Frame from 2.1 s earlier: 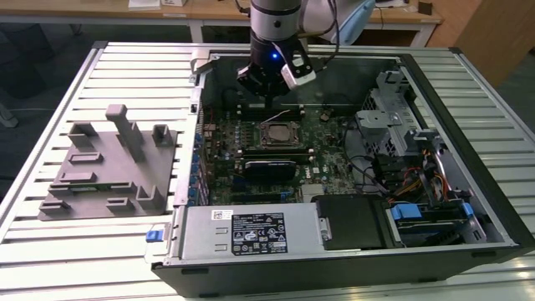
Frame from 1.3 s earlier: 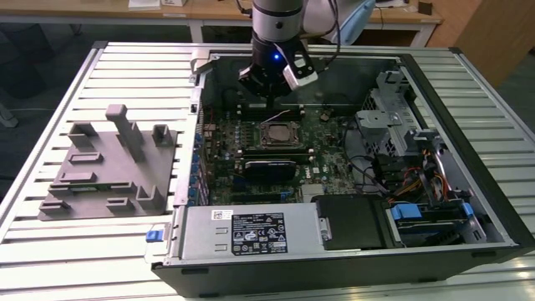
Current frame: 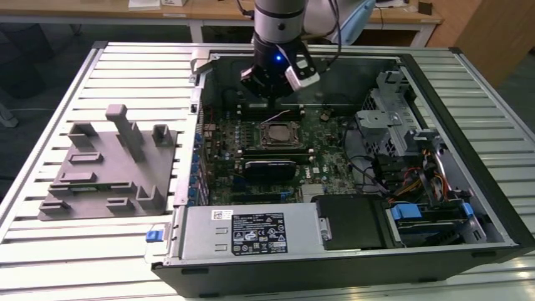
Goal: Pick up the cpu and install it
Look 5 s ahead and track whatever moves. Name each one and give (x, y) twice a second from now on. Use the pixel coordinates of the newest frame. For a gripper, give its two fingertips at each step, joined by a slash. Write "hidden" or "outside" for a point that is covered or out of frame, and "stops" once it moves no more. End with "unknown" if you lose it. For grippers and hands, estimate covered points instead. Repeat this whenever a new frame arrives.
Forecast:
gripper: (270, 113)/(270, 113) (271, 114)/(271, 114) (273, 115)/(273, 115) (273, 115)/(273, 115) (274, 115)/(274, 115) (275, 116)/(275, 116) (277, 116)/(277, 116) (279, 116)/(278, 116) (280, 117)/(280, 117) stops

